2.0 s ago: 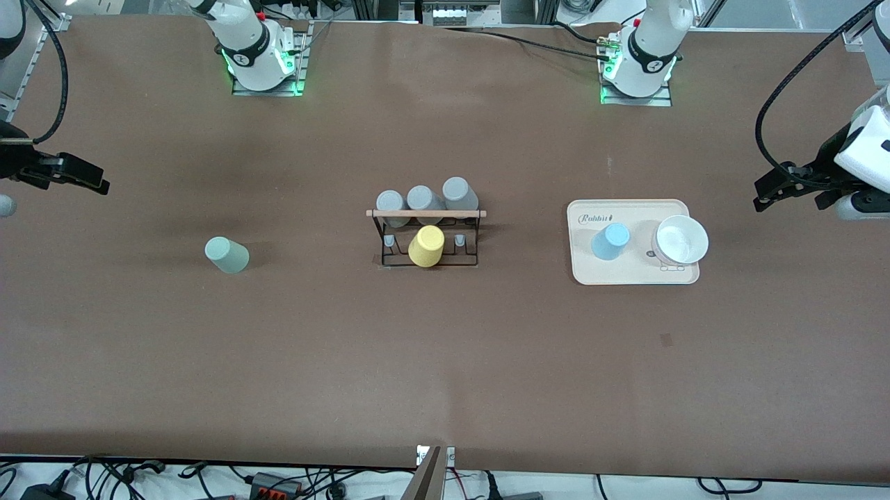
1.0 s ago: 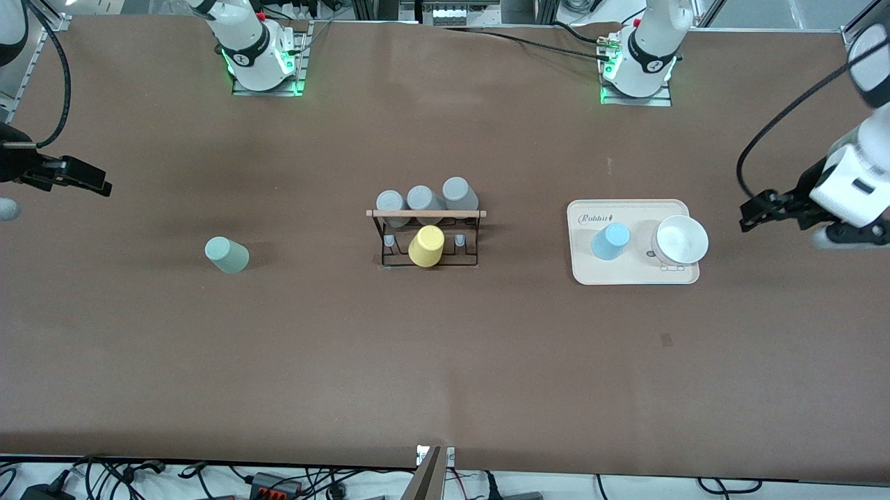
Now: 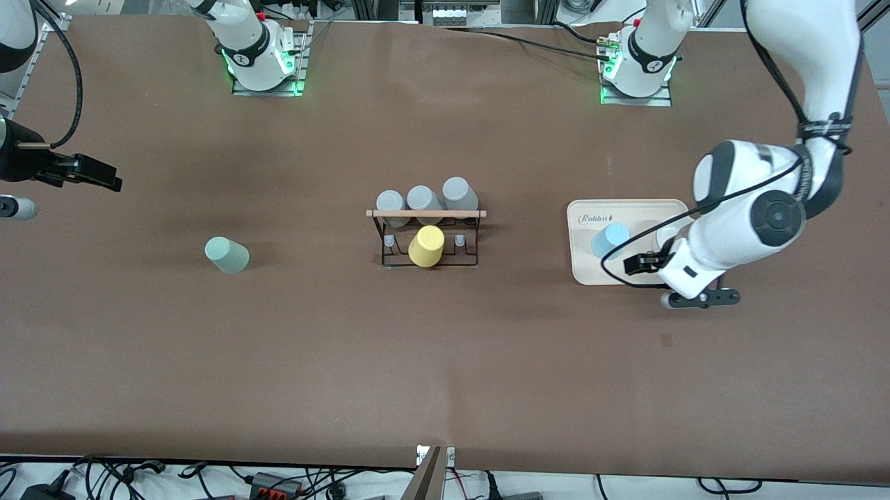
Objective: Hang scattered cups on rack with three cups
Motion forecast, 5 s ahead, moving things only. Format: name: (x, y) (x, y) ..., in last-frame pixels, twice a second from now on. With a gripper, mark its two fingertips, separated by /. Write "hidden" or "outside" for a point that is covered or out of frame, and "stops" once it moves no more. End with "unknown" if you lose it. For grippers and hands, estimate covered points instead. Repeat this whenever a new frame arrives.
light blue cup: (610, 240) (610, 240) (610, 240) (610, 242) (609, 243) (608, 245) (616, 265) (564, 264) (507, 252) (481, 245) (464, 238)
robot's left gripper: (630, 270)/(671, 268) (604, 249)/(642, 245) (602, 242)/(639, 238) (595, 236)/(631, 233) (595, 236)/(630, 233) (599, 239)/(624, 237) (609, 257)/(637, 255) (554, 249)/(585, 251) (492, 235)/(523, 237) (468, 228)/(499, 231) (451, 221)/(480, 224)
robot's right gripper: (65, 182)/(117, 186) (67, 184)/(120, 188) (69, 184)/(121, 188) (73, 184)/(125, 188) (74, 183)/(126, 188) (77, 183)/(128, 187) (79, 181)/(130, 185) (84, 178)/(134, 182) stops

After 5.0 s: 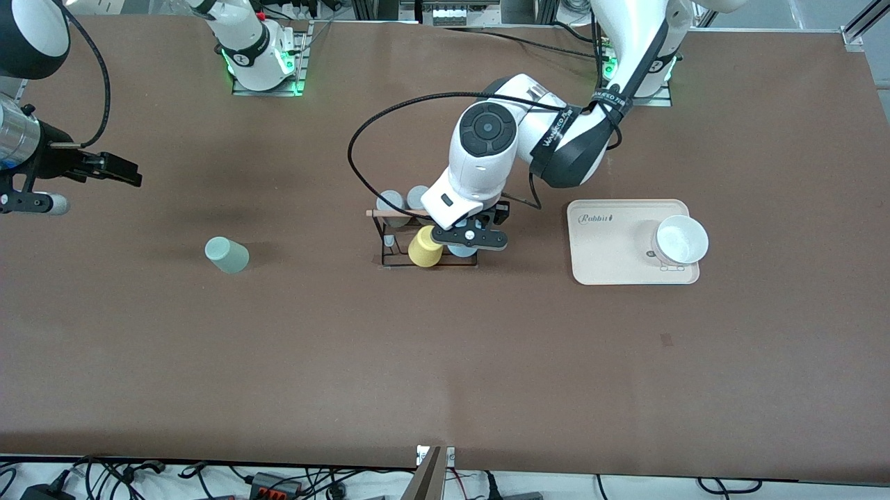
robot's left gripper: (451, 221)/(480, 224) (449, 226)/(479, 229) (447, 225)/(476, 228) (448, 226)/(477, 229) (449, 228)/(479, 231) (443, 225)/(484, 229) (466, 227)/(511, 228) (549, 264)/(600, 259) (675, 293)/(730, 285) (762, 295)/(819, 292) (769, 273)/(829, 271)
robot's right gripper: (87, 177)/(137, 181) (88, 177)/(138, 181) (89, 177)/(139, 181) (89, 177)/(139, 181) (90, 177)/(140, 180) (90, 176)/(140, 180) (92, 181)/(142, 184) (138, 217)/(184, 218) (170, 251)/(211, 252) (190, 256)/(229, 256) (195, 252)/(233, 251)

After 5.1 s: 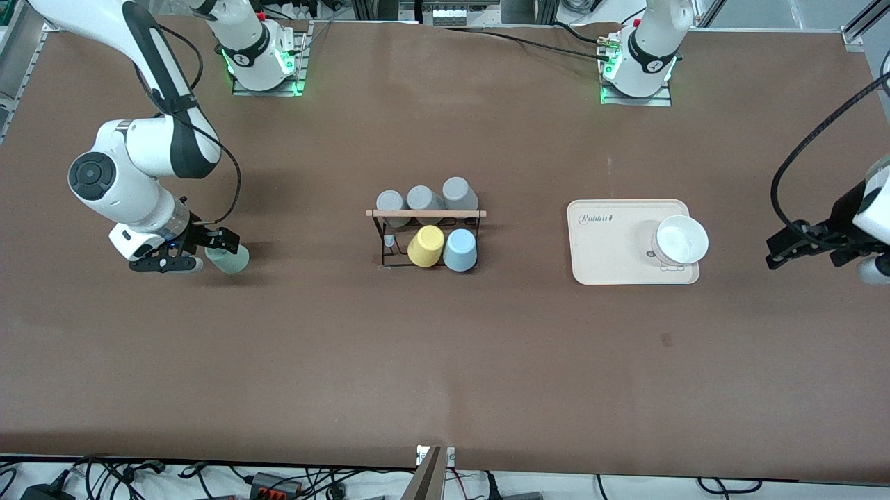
mint green cup: (227, 254) (227, 254) (227, 254) (227, 254) (219, 254) (240, 250) (282, 242) (341, 239) (372, 237) (389, 237) (389, 237)
robot's left gripper: (771, 265)/(831, 263) (752, 246)/(807, 244) (762, 237)/(817, 232) (760, 229)/(816, 226) (748, 228)/(804, 226) (744, 221)/(801, 219) (735, 219)/(791, 218) (744, 219)/(799, 217) (748, 216)/(805, 215) stops
robot's right gripper: (195, 251)/(233, 250) (193, 251)/(230, 251) (197, 251)/(234, 251) (206, 252)/(230, 252) (202, 254)/(227, 254) (186, 241)/(215, 241) (249, 232)/(278, 237) (324, 230)/(353, 235) (349, 227)/(377, 232) (372, 227)/(400, 230) (370, 228)/(398, 232)

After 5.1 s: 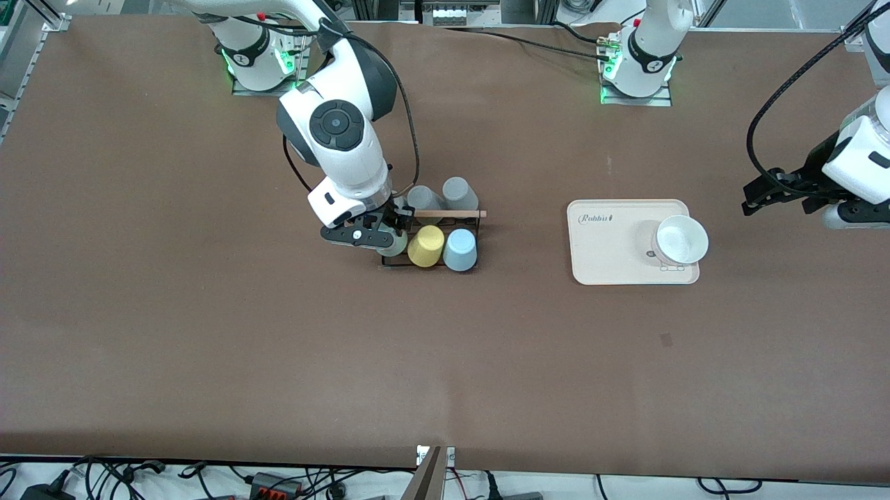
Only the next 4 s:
robot's right gripper: (370, 228)/(398, 232) (369, 230)/(396, 234) (371, 234)/(398, 237) (373, 237)/(400, 241) (366, 235)/(406, 240) (328, 240)/(371, 249) (177, 217)/(226, 226) (8, 182)/(60, 193) (32, 176)/(86, 184)

